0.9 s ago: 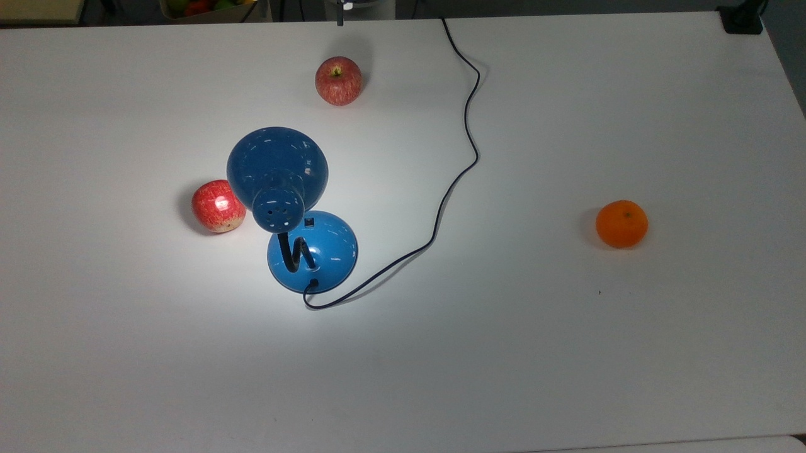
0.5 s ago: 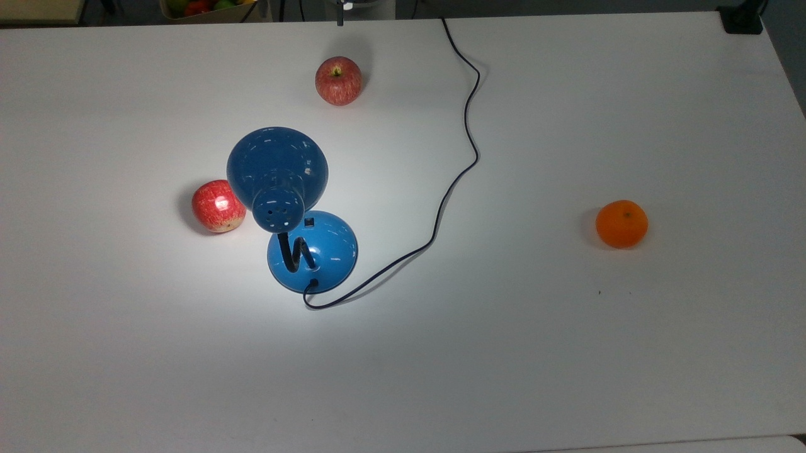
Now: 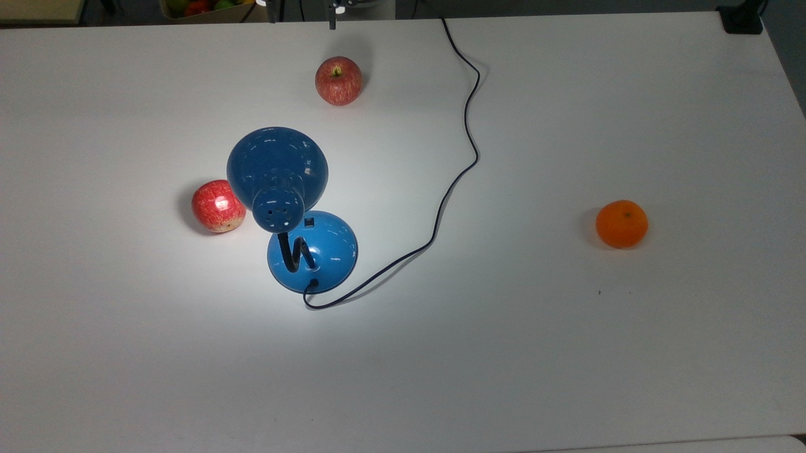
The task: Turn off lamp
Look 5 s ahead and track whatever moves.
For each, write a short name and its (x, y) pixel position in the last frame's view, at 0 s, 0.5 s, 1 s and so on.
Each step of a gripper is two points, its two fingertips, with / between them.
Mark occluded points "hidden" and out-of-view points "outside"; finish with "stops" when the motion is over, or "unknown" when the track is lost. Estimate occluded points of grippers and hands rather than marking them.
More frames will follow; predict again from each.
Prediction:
robot gripper: (272, 24)/(332, 28) (293, 30)/(313, 30) (293, 50)/(299, 50) (289, 99)/(295, 99) (293, 169)/(299, 169) (297, 203)/(303, 203) (301, 213)/(308, 213) (304, 219)/(311, 219) (305, 221)/(311, 221) (304, 215)/(310, 215) (302, 176)/(309, 176)

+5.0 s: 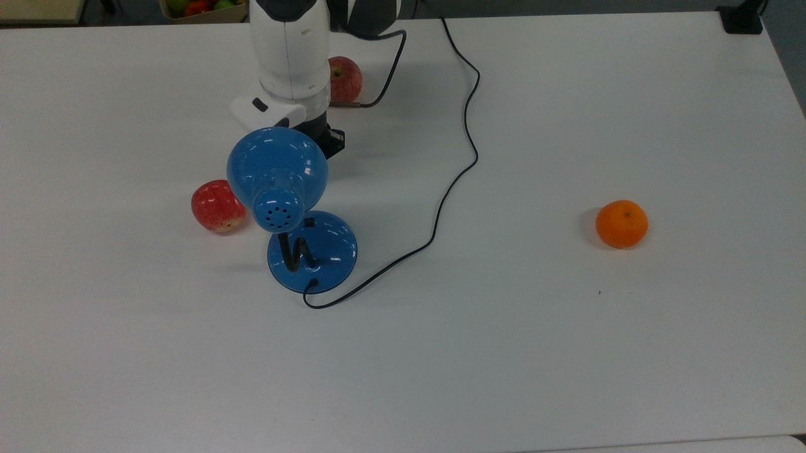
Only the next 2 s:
robot gripper: (302, 180)/(309, 180) (302, 106)/(308, 106) (297, 56)/(304, 56) (285, 31)/(308, 33) (261, 24)/(330, 30)

